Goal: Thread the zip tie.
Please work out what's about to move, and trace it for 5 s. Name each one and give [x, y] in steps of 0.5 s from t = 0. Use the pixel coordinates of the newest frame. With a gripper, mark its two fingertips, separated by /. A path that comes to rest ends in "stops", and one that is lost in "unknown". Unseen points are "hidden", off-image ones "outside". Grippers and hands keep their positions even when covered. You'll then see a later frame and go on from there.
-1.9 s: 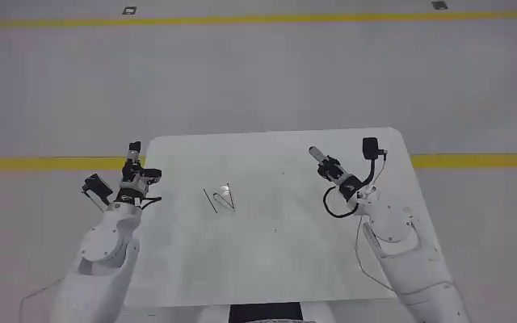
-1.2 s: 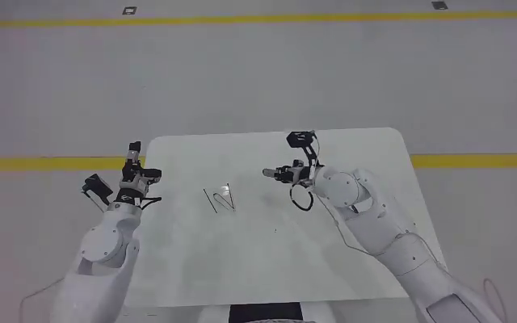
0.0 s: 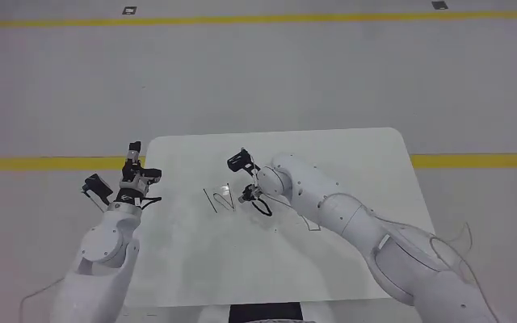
robot's right gripper: [238, 202]/[269, 180] [238, 202]/[269, 180] [238, 202]/[269, 180] [205, 208]/[234, 180] [202, 213]/[231, 187] [187, 207]/[219, 186] [187, 211]/[219, 193] [188, 215]/[220, 197] [195, 210]/[217, 197] [204, 203]/[218, 196] [209, 204]/[218, 199]

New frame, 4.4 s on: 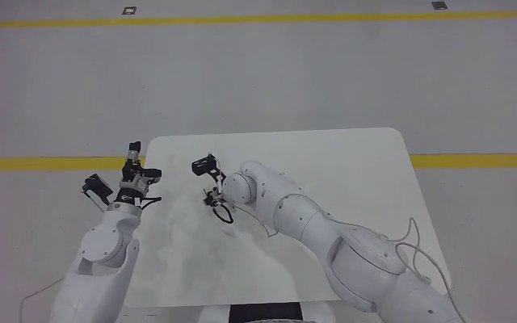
robot's right gripper: [202, 204]/[217, 196] [209, 204]/[218, 199] [206, 208]/[218, 201] [205, 208]/[216, 202] [208, 207]/[215, 202] [208, 207]/[214, 204] [208, 206]/[214, 203] [206, 207]/[214, 202] [205, 209]/[212, 204] [204, 208]/[212, 203] [209, 206]/[209, 206]

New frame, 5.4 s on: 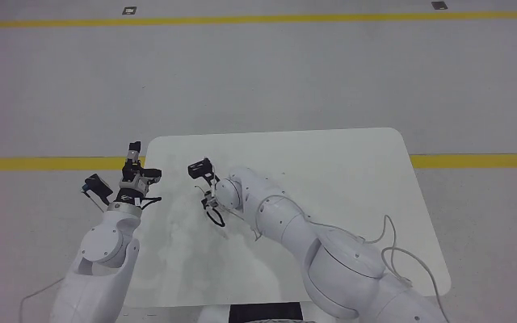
black zip tie: [205, 195] [203, 191] [200, 186] [203, 179] [209, 172] [216, 168] [211, 165] [216, 177] [216, 170] [221, 159] [223, 154]
robot's left gripper: [154, 172]/[135, 144] [154, 172]/[135, 144] [154, 172]/[135, 144] [154, 172]/[135, 144] [154, 172]/[135, 144] [154, 172]/[135, 144] [154, 172]/[135, 144] [154, 172]/[135, 144] [155, 169]/[136, 142] [145, 155]/[146, 143] [164, 158]/[187, 159]
robot's right gripper: [207, 201]/[208, 201] [207, 195]/[208, 195] [201, 192]/[201, 191] [198, 191]/[199, 191] [206, 179]/[207, 179] [212, 175]/[212, 175] [207, 172]/[207, 172] [214, 185]/[213, 186] [213, 178]/[213, 179] [220, 161]/[219, 161] [218, 158]/[218, 158]

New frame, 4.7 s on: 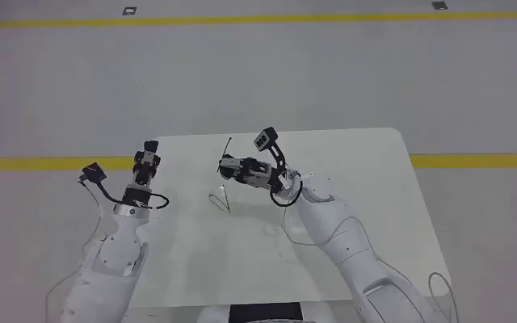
black zip tie: [224, 155] [223, 153] [225, 152] [229, 152] [233, 152] [234, 154] stops
robot's left gripper: [149, 155]/[153, 144] [169, 159]/[194, 163] [177, 165]/[203, 169] [176, 164]/[203, 169] [170, 165]/[203, 176] [190, 178]/[213, 181] [189, 176]/[212, 179] [188, 175]/[213, 179] [176, 165]/[217, 185] [177, 163]/[221, 189] [174, 160]/[220, 187]
robot's right gripper: [220, 161]/[219, 161] [217, 157]/[217, 157] [220, 157]/[220, 157] [220, 158]/[220, 158] [226, 157]/[226, 157] [230, 160]/[230, 160] stops

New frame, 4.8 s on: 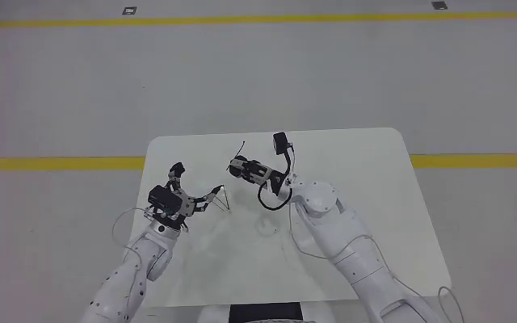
black zip tie: [237, 156] [233, 155] [233, 154] [233, 153] [232, 154] [230, 154] [227, 153] [224, 152] stops
robot's left gripper: [177, 162]/[221, 189] [173, 162]/[216, 188] [177, 160]/[217, 188] [176, 148]/[209, 181] [185, 149]/[213, 184] [189, 143]/[212, 179] [190, 142]/[213, 178] [195, 142]/[212, 177] [203, 148]/[211, 167] [205, 151]/[210, 164] [206, 154]/[210, 162]
robot's right gripper: [230, 161]/[230, 161] [228, 161]/[228, 161] [227, 159]/[227, 160] [227, 158]/[227, 159] [225, 158]/[225, 159] [221, 158]/[222, 158] [220, 158]/[221, 158] [217, 156]/[217, 156] stops

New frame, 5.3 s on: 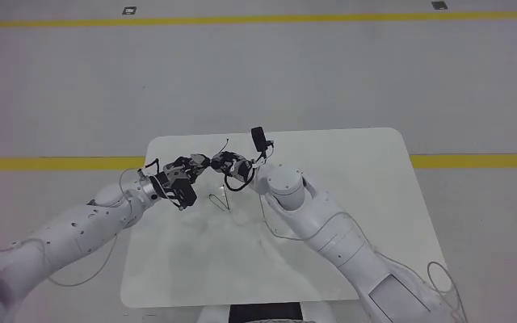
black zip tie: [219, 152] [219, 152] [218, 151] [219, 153] [219, 157] [217, 164] [216, 170] [213, 166] [214, 165] [216, 162] [221, 162]
robot's left gripper: [208, 157]/[208, 159] [207, 155]/[210, 162] [209, 159]/[209, 160] [208, 159]/[208, 159] [208, 160]/[209, 160] [205, 168]/[205, 169] [204, 173]/[204, 173] [198, 169]/[198, 169] [199, 169]/[200, 169] [202, 169]/[202, 169] [209, 169]/[209, 169]
robot's right gripper: [213, 157]/[213, 157] [213, 156]/[213, 156] [212, 156]/[212, 156] [212, 157]/[213, 157] [210, 144]/[225, 170] [234, 142]/[252, 167] [243, 142]/[260, 164] stops

